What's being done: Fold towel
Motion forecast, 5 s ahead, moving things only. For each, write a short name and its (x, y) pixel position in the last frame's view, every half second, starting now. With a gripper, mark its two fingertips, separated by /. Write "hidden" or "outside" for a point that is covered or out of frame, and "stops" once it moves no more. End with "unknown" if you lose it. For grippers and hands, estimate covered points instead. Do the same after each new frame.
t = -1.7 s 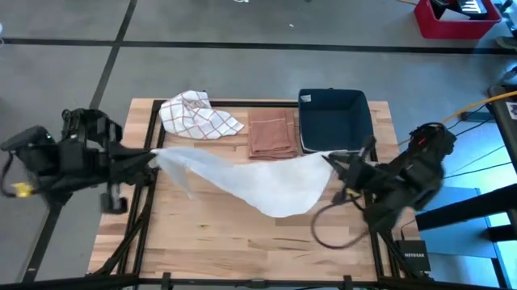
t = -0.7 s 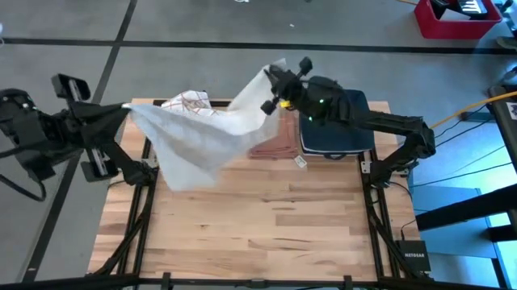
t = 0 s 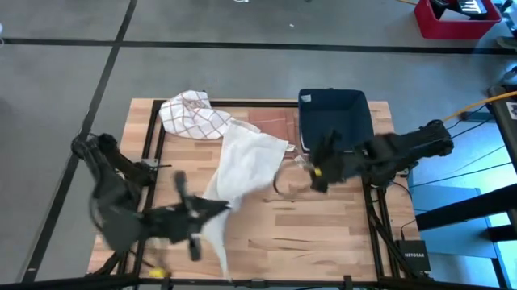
white plaid towel: (242, 175) (243, 194) (244, 197) (245, 198) (245, 199) (245, 199) (242, 199) (242, 201) (242, 202) stops
robot's left gripper: (231, 203)/(231, 203) (275, 227)/(275, 227) (283, 231)/(283, 231) (256, 240)/(256, 249) (228, 267)/(228, 276) (230, 266)/(228, 274) (202, 259)/(202, 260) (208, 265)/(205, 271) (209, 282)/outside (208, 272)/(208, 280) (204, 277)/(204, 278)
robot's right gripper: (302, 168)/(307, 151) (292, 232)/(293, 213) (281, 233)/(281, 224) (293, 227)/(293, 227) (298, 219)/(298, 218) (298, 218)/(298, 217) (297, 219)/(297, 218) (298, 226)/(298, 224) (299, 233)/(300, 222) (302, 231)/(302, 221) (316, 260)/(314, 248)

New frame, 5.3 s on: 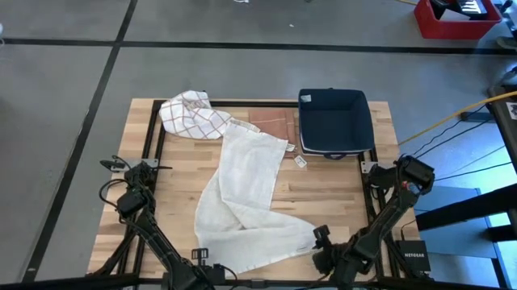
white plaid towel: (246, 205) (246, 205) (246, 201) (262, 165) (257, 113) (249, 87) (241, 92) (257, 145) (255, 201) (242, 240) (246, 227)
robot's left gripper: (204, 277)/(204, 278) (204, 277)/(204, 277) (211, 256)/(211, 256) (197, 175)/(197, 175) (162, 100)/(162, 100) (129, 62)/(129, 62) (121, 53)/(121, 53) (159, 146)/(159, 146) (181, 229)/(181, 229) (150, 262)/(150, 262) (175, 199)/(175, 199)
robot's right gripper: (316, 259)/(312, 248) (316, 249)/(314, 245) (311, 235)/(310, 235) (330, 153)/(330, 153) (351, 69)/(351, 69) (365, 20)/(365, 20) (362, 12)/(362, 12) (343, 94)/(343, 94) (334, 205)/(334, 205) (345, 256)/(345, 256) (332, 169)/(332, 169)

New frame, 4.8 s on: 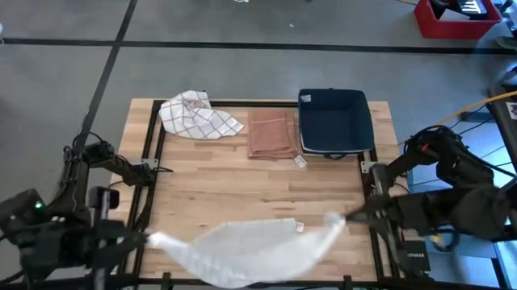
white plaid towel: (246, 252) (246, 188) (238, 89) (245, 126) (247, 170) (248, 203) (249, 208) (244, 209) (239, 209) (238, 207) (238, 205)
folded salmon towel: (272, 135) (272, 135) hidden hidden hidden (272, 135) (272, 138) (271, 146) (270, 154) stops
robot's left gripper: (150, 232)/(150, 232) (193, 127)/(193, 127) (127, 19)/(127, 19) (152, 106)/(152, 106) (191, 232)/(191, 232) outside outside outside (197, 256)/(197, 256) (202, 239)/(202, 239) (189, 203)/(189, 203)
robot's right gripper: (341, 219)/(341, 219) (328, 112)/(328, 112) (349, 3)/(349, 3) (343, 57)/(343, 57) (323, 178)/(323, 178) (324, 239)/(324, 239) (326, 288)/(326, 288) (320, 281)/(320, 281) (300, 201)/(300, 201) (293, 159)/(293, 159) (282, 166)/(282, 166)

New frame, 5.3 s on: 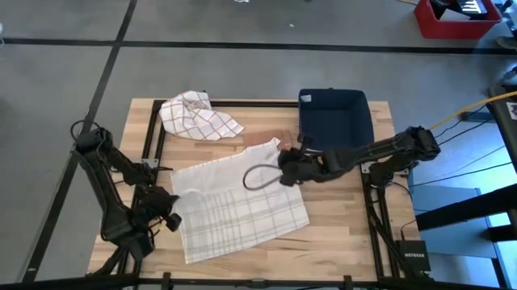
white plaid towel: (238, 203) (237, 202) (236, 200) (236, 199) (236, 198) (236, 198) (235, 200) (233, 205) (228, 208) stops
folded salmon towel: (270, 155) (270, 155) (270, 155) (270, 155) (270, 155) (270, 155) (271, 159) (272, 168) (268, 171) stops
robot's left gripper: (178, 197)/(178, 197) (171, 188)/(171, 188) (169, 178)/(169, 178) (169, 176)/(169, 176) (167, 176)/(172, 181) (192, 210)/(196, 217) (194, 231)/(197, 238) (183, 233)/(187, 240) (193, 236)/(196, 243) (199, 232)/(202, 238) (195, 235)/(198, 241)
robot's right gripper: (282, 152)/(282, 152) (273, 138)/(273, 138) (273, 137)/(273, 137) (274, 138)/(274, 138) (274, 139)/(277, 133) (273, 169)/(275, 157) (292, 219)/(292, 207) (305, 245)/(304, 233) (291, 211)/(291, 199) (285, 184)/(286, 173) (287, 162)/(290, 152)

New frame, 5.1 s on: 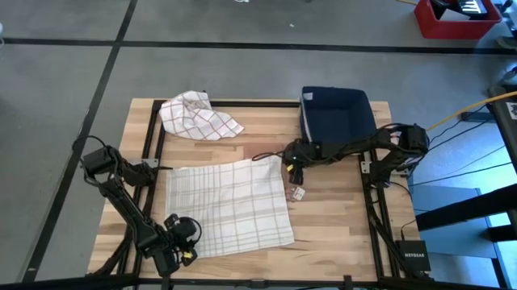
white plaid towel: (228, 208) (227, 207) (221, 208) (221, 208) (221, 208) (221, 209) (221, 206) (221, 206) (227, 210) (241, 217) (247, 219)
folded salmon towel: (268, 171) (267, 169) (263, 149) (263, 149) (263, 149) (263, 149) (267, 132) stops
robot's left gripper: (195, 235)/(198, 241) (194, 235)/(197, 242) (188, 240)/(192, 246) (188, 240)/(192, 246) (189, 239)/(193, 246) (190, 238)/(194, 245) (191, 238)/(194, 245) (191, 238)/(194, 245) (191, 238)/(194, 245) (196, 237)/(199, 244) (206, 185)/(211, 191)
robot's right gripper: (286, 169)/(288, 159) (285, 182)/(285, 172) (289, 149)/(293, 140) (277, 158)/(280, 147) (288, 157)/(291, 146) (279, 162)/(281, 152) (288, 134)/(291, 125) (267, 159)/(269, 148) (283, 228)/(281, 216) (305, 254)/(303, 242) (292, 206)/(294, 194)

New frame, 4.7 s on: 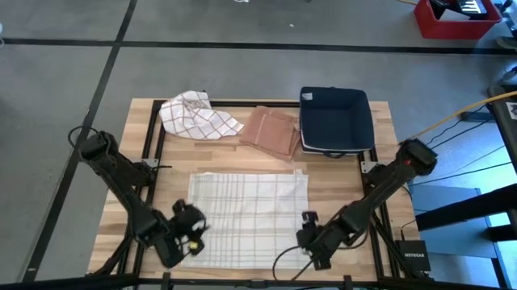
robot's left gripper: (207, 219)/(211, 226) (206, 184)/(210, 189) (192, 176)/(197, 181) (202, 180)/(207, 186) (224, 208)/(225, 217) (204, 207)/(204, 220) (195, 207)/(194, 218) stops
robot's right gripper: (302, 252)/(299, 239) (293, 195)/(296, 184) (299, 187)/(304, 178) (295, 186)/(299, 176) (291, 210)/(292, 197) (291, 210)/(292, 198) (288, 212)/(290, 200) (292, 224)/(292, 212) (298, 219)/(298, 207) stops

